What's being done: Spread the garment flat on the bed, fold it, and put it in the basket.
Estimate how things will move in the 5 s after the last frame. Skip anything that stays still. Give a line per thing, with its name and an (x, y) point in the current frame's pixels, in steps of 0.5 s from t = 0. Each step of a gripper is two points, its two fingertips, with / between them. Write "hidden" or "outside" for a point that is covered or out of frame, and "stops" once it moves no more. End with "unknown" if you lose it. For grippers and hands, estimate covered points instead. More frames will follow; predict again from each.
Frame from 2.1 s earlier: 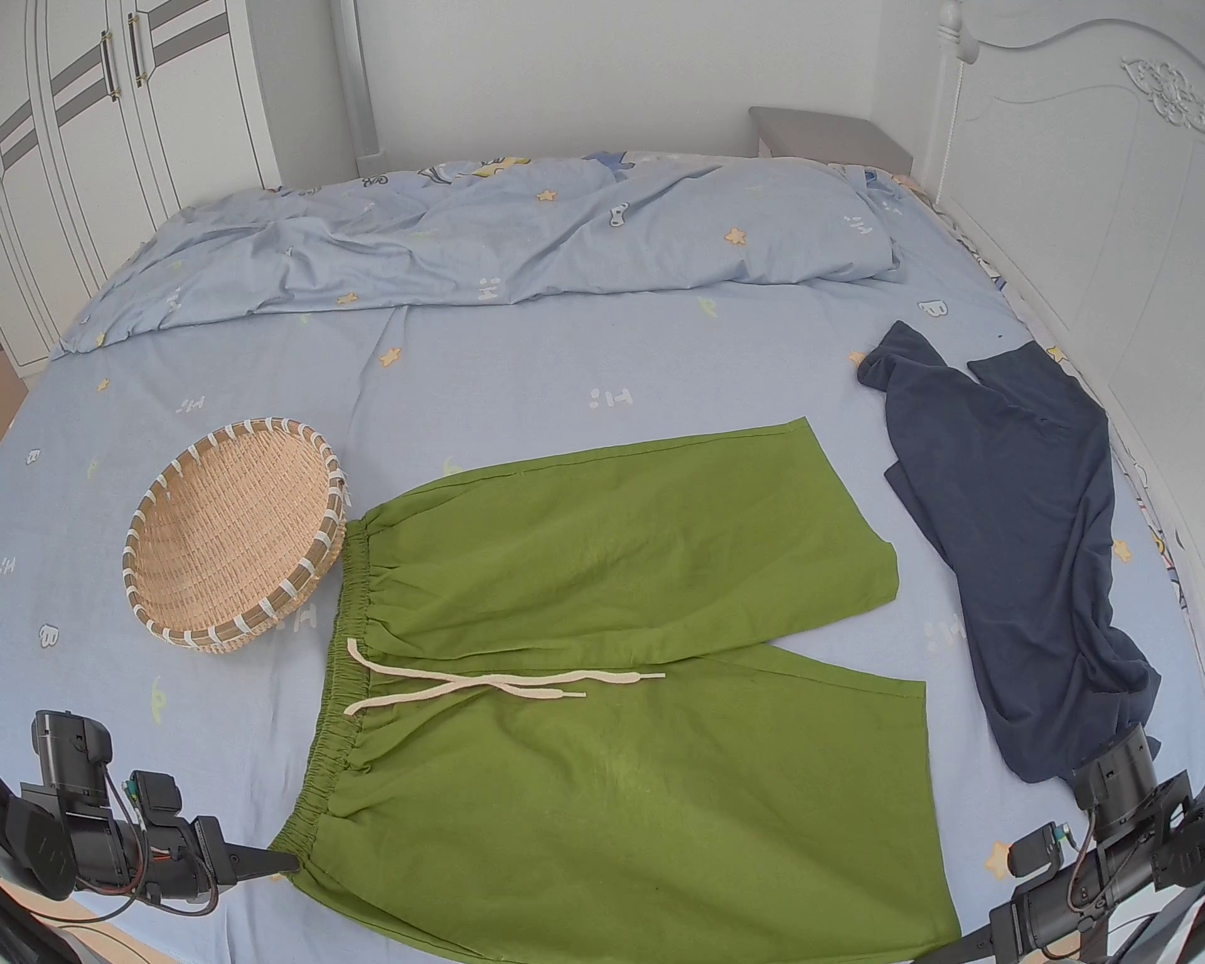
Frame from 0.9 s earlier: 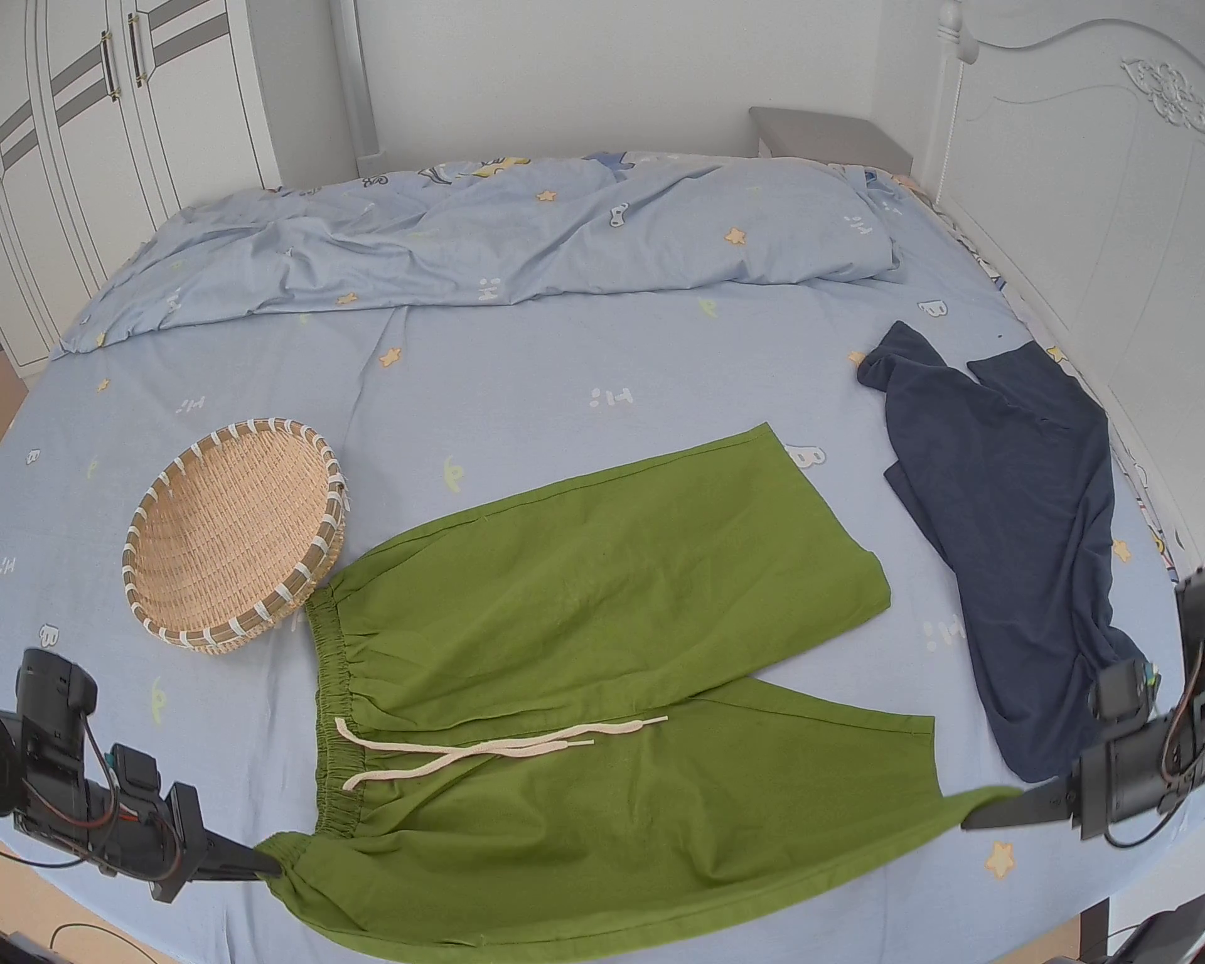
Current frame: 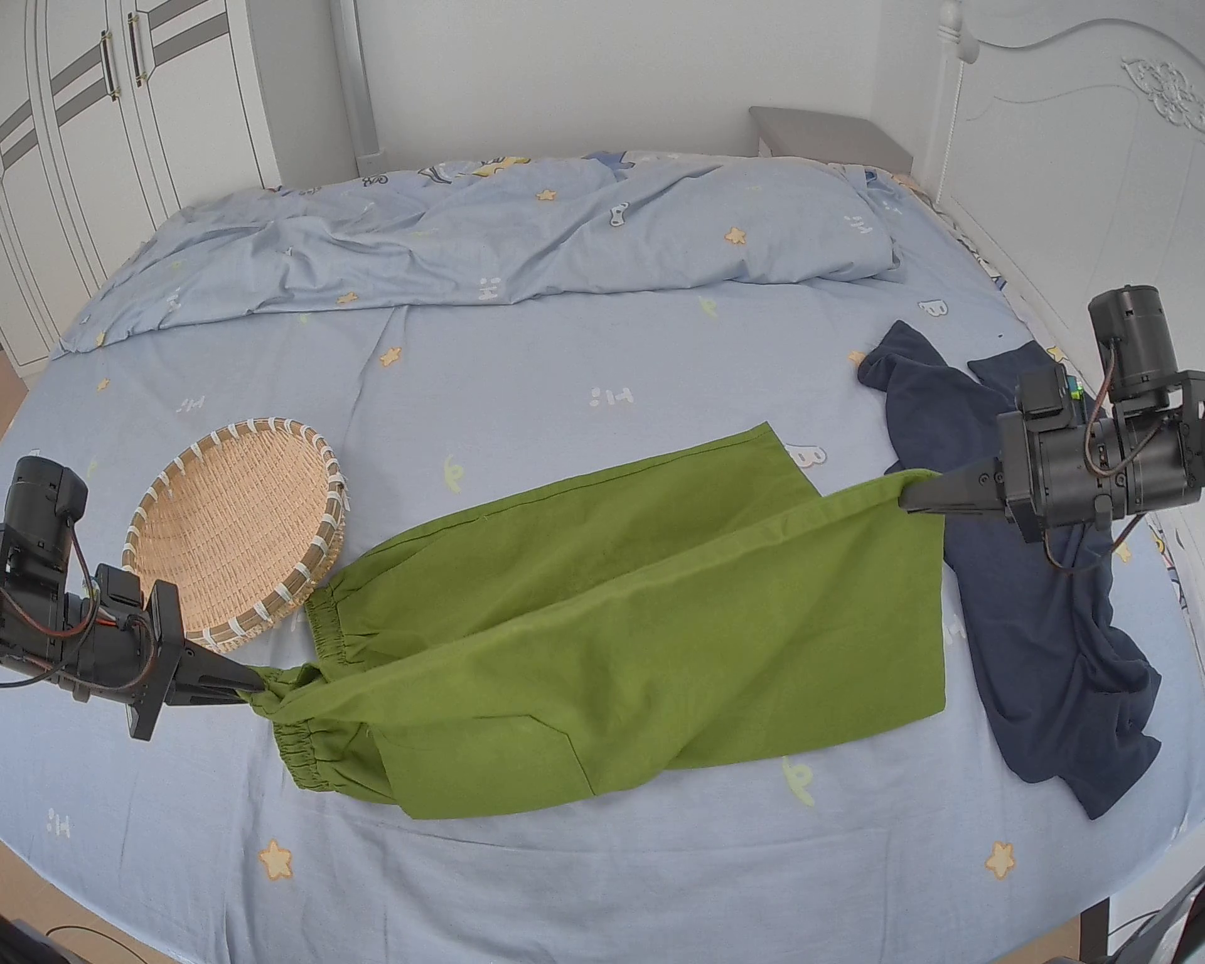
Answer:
green drawstring shorts: (621, 636) (625, 618) (621, 595) (618, 587) (615, 585) (614, 585) (602, 601) (595, 610) stops
robot's left gripper: (250, 684)/(254, 675) (260, 662)/(265, 655) (259, 645)/(263, 637) (262, 616)/(266, 608) (264, 606)/(268, 599) (267, 595)/(271, 587) (262, 607)/(281, 574) (236, 625)/(279, 547) (204, 646)/(253, 573) (269, 536)/(314, 443) (357, 494)/(415, 421)
robot's right gripper: (897, 500)/(901, 504) (862, 434)/(866, 437) (839, 390)/(844, 394) (824, 385)/(829, 388) (811, 377)/(816, 380) (811, 391)/(815, 394) (776, 392)/(815, 414) (775, 430)/(825, 457) (813, 481)/(854, 502) (840, 481)/(877, 503) (854, 466)/(889, 486)

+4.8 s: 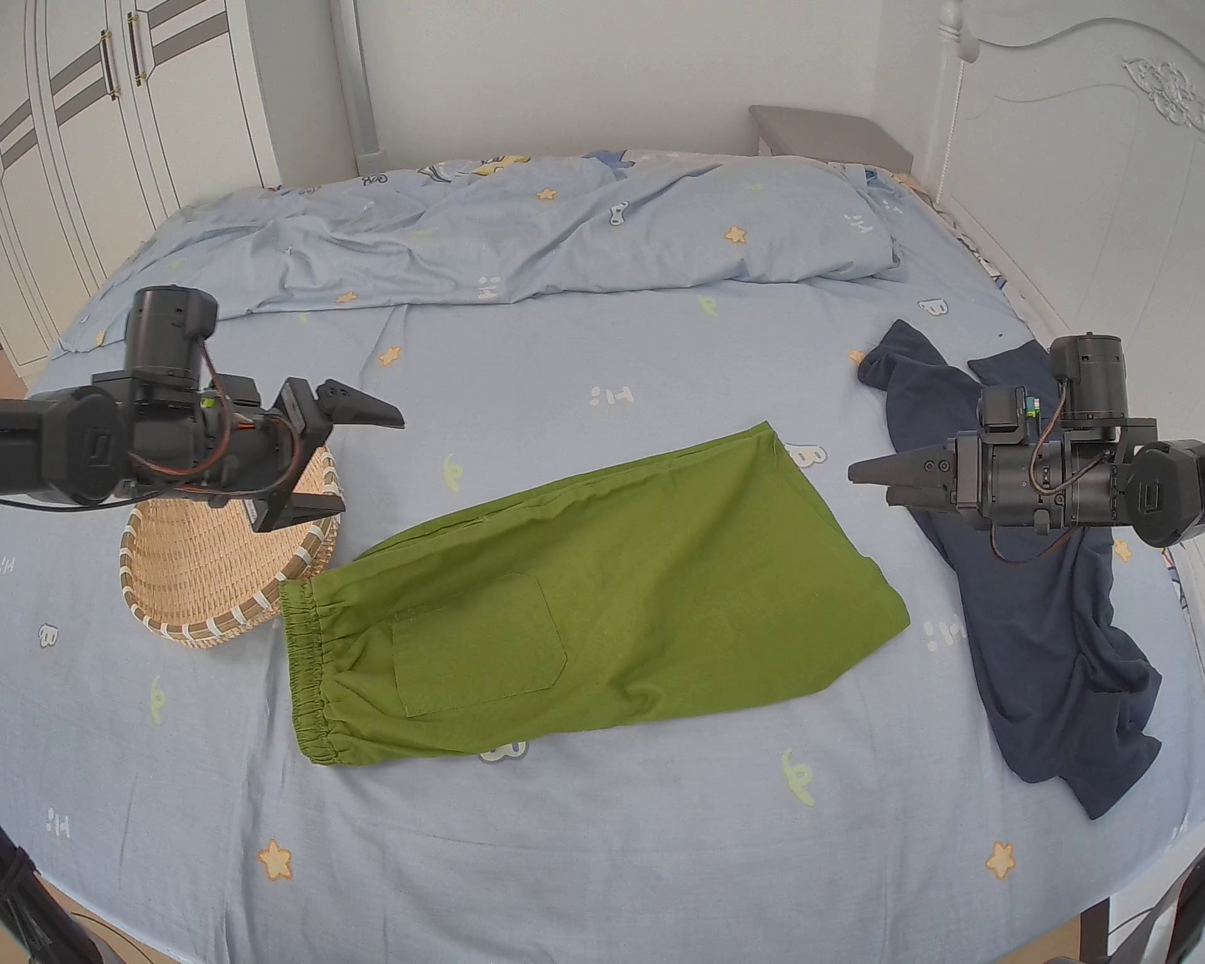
round wicker basket: (230, 529) (230, 529) (203, 518) (177, 506) stops
robot's left gripper: (340, 496)/(395, 416) (364, 486)/(419, 417) (335, 502)/(390, 435) (271, 497)/(320, 427) (264, 486)/(315, 408) (336, 551)/(400, 470) (348, 582)/(411, 510) (337, 561)/(388, 494) (320, 561)/(370, 488) (297, 663)/(322, 618) (293, 680)/(320, 641)

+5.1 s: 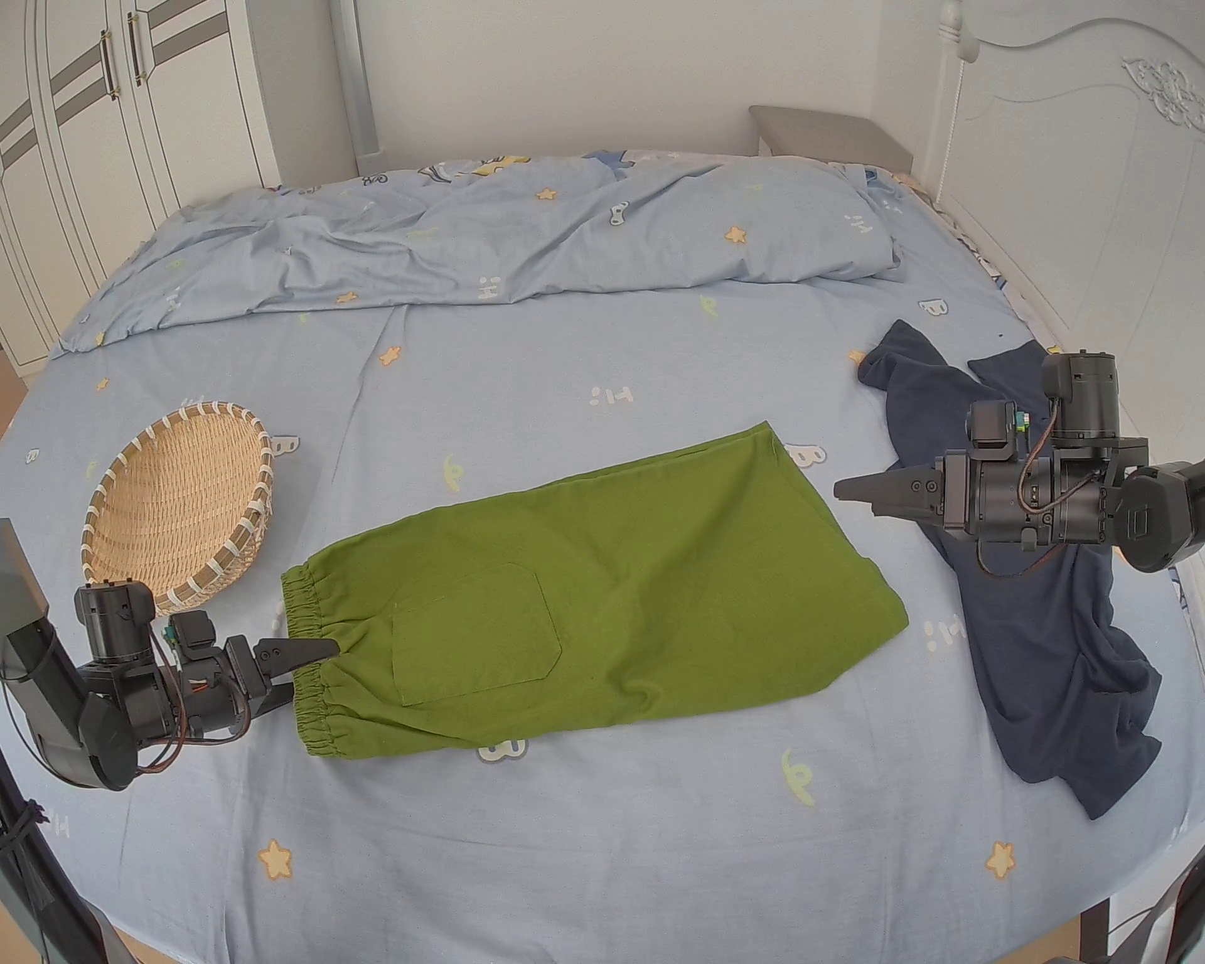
robot's left gripper: (301, 680)/(330, 642) (345, 671)/(380, 634) (363, 660)/(374, 647) (352, 648)/(357, 640) (337, 633)/(342, 625) (335, 631)/(339, 623) (335, 632)/(340, 624) (335, 633)/(340, 624) (335, 634)/(340, 625) (335, 634)/(340, 625) (322, 635)/(327, 624)
robot's right gripper: (832, 493)/(868, 507) (830, 494)/(866, 508) (830, 488)/(866, 502) (820, 480)/(868, 493) (806, 508)/(848, 519) (786, 532)/(823, 543) (769, 552)/(806, 562) (778, 553)/(813, 564) (792, 558)/(801, 562) (806, 554)/(809, 555) (858, 538)/(861, 540)

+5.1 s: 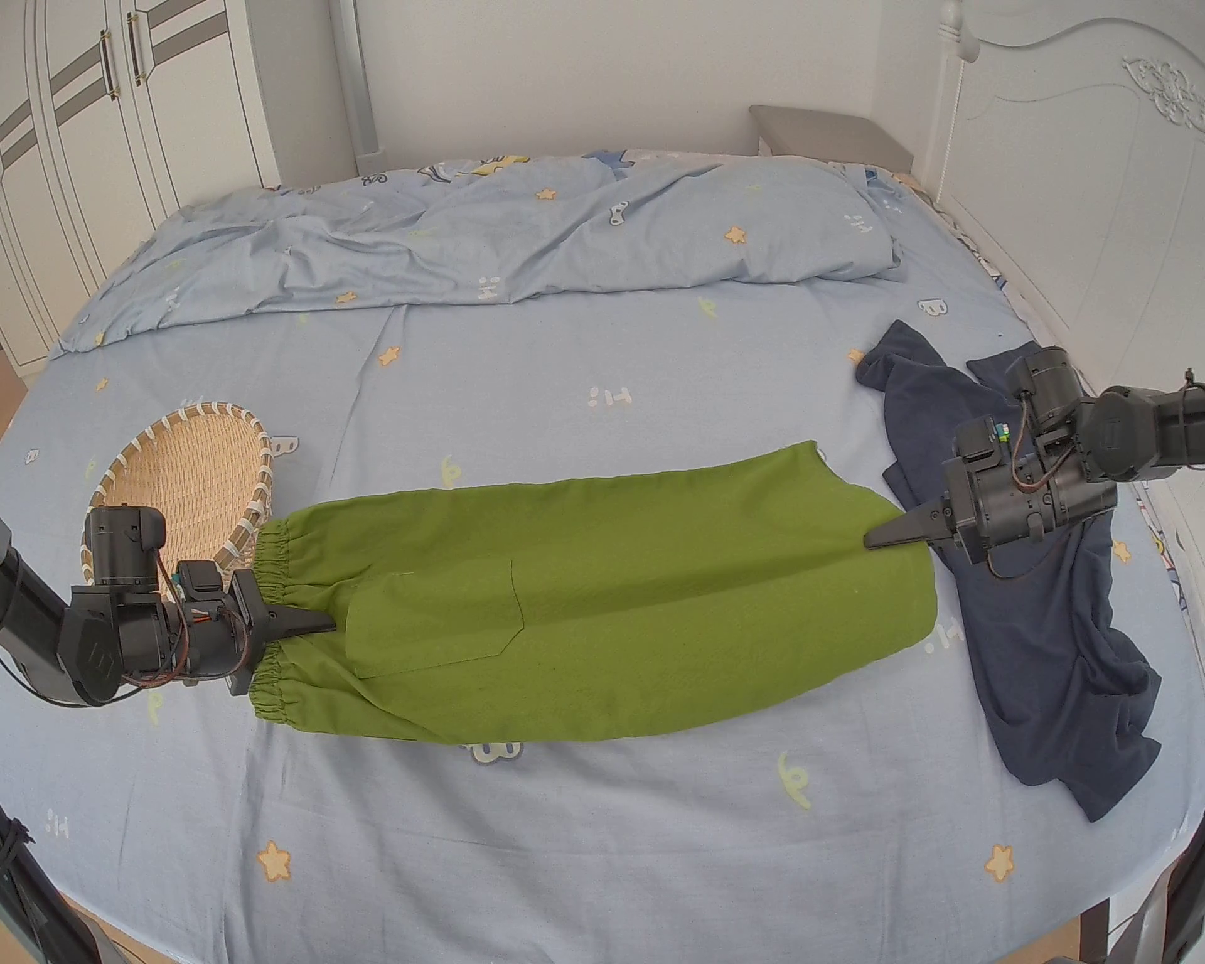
green drawstring shorts: (591, 602) (602, 695) (589, 750) (569, 759) (548, 758) (502, 752) (474, 745) (499, 735) (556, 744) (588, 758) (599, 768)
robot's left gripper: (315, 627)/(320, 616) (292, 685)/(299, 676) (290, 733)/(296, 726) (282, 728)/(289, 721) (271, 713)/(277, 706) (231, 689)/(238, 680) (174, 638)/(184, 632) (289, 638)/(305, 633) (481, 676)/(505, 674) (592, 707)/(617, 702) (626, 719)/(761, 683)
robot's right gripper: (870, 541)/(873, 543) (910, 651)/(912, 653) (893, 736)/(896, 736) (871, 757)/(874, 756) (866, 741)/(897, 741) (905, 647)/(932, 656) (940, 568)/(961, 585) (947, 561)/(966, 577) (949, 560)/(967, 576) (947, 565)/(966, 579) (943, 568)/(963, 580)

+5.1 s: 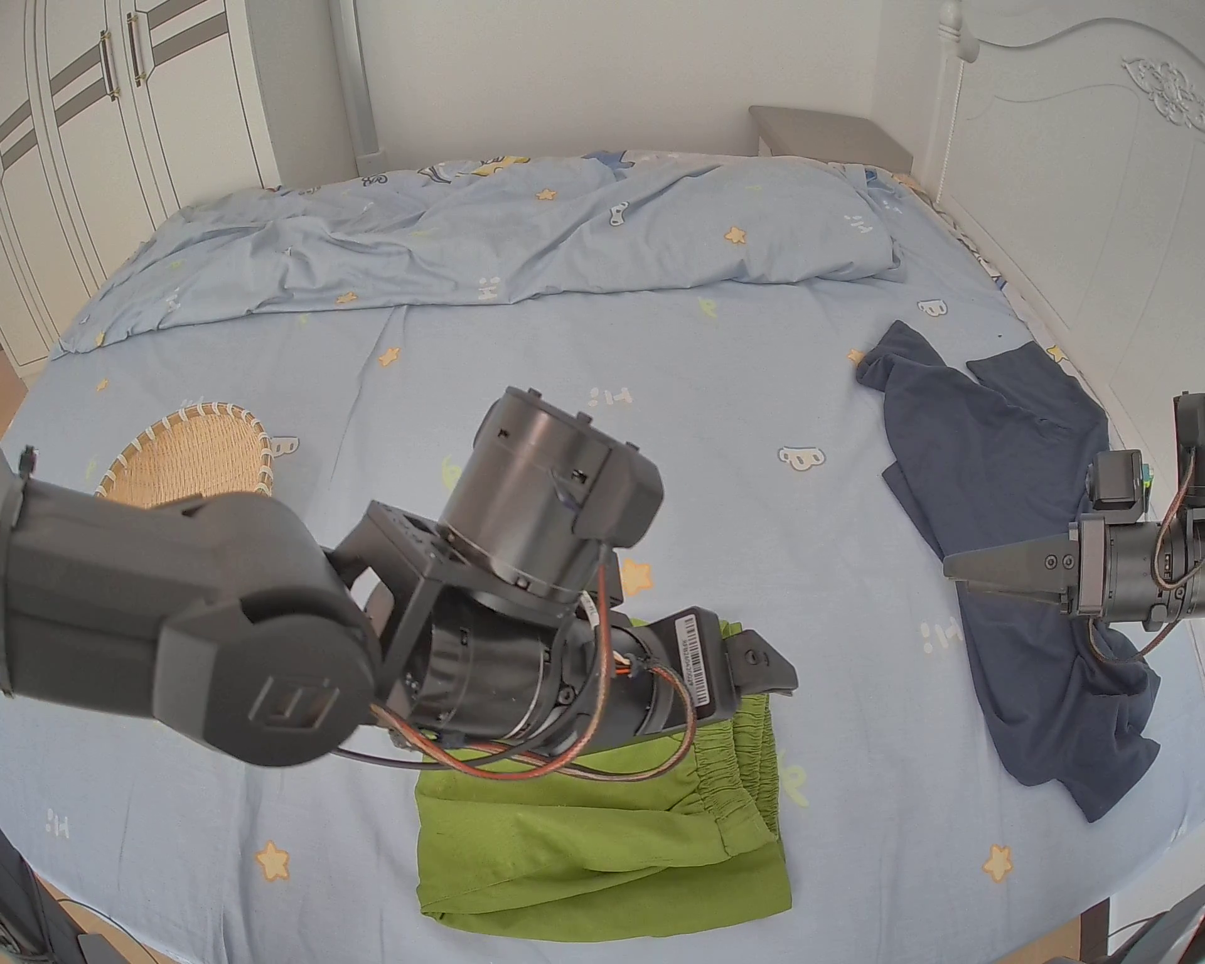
green drawstring shorts: (601, 770) (601, 772) (601, 772) (601, 772) (602, 772) (606, 769) (578, 751) (524, 725) (505, 714) (487, 703) (464, 668)
round wicker basket: (177, 506) (177, 506) (177, 506) (177, 506) (177, 506) (177, 506) (177, 506) (185, 508) (224, 514) (263, 520) (287, 524)
robot's left gripper: (649, 712)/(785, 671) (579, 706)/(683, 644) (411, 752)/(476, 725) (419, 784)/(483, 756) (472, 777)/(536, 748) (515, 778)/(521, 775) (482, 717)/(488, 712) (431, 680)/(438, 674) (418, 653)/(425, 648) (423, 671)/(429, 667) (423, 627)/(430, 625)
robot's right gripper: (942, 570)/(962, 581) (946, 568)/(965, 578) (962, 569)/(973, 572) (970, 573)/(978, 572) (970, 573)/(977, 571) (970, 573)/(977, 571) (970, 572)/(978, 571) (967, 573)/(976, 573) (967, 573)/(975, 573) (967, 573)/(975, 573) (974, 565)/(982, 566)

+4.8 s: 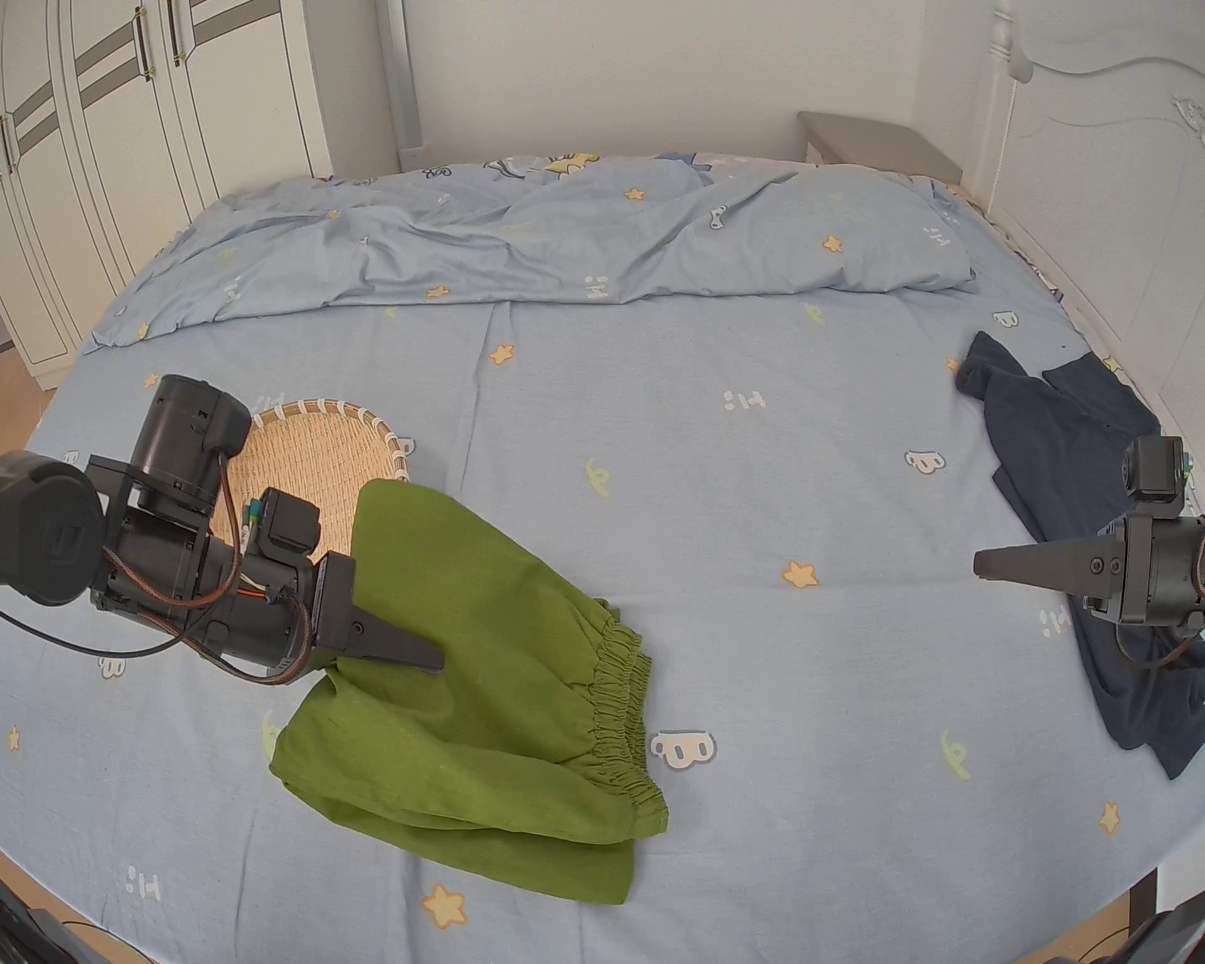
green drawstring shorts: (476, 697) (445, 626) (426, 520) (389, 400) (301, 401) (300, 460) (310, 524) stops
robot's left gripper: (427, 652)/(434, 649) (409, 594)/(416, 594) (387, 444)/(394, 445) (307, 279)/(314, 278) (243, 299)/(249, 298) (235, 396)/(241, 393) (237, 530)/(243, 527) (250, 551)/(259, 546) (212, 559)/(270, 523) (130, 528)/(197, 486) (33, 560)/(89, 527)
robot's right gripper: (972, 566)/(981, 567) (973, 568)/(981, 569) (969, 575)/(977, 573) (964, 580)/(975, 577) (966, 578)/(977, 575) (966, 581)/(976, 576) (964, 589)/(973, 581) (963, 592)/(972, 583) (963, 592)/(971, 583) (960, 615)/(971, 599) (1025, 763)/(1048, 706)

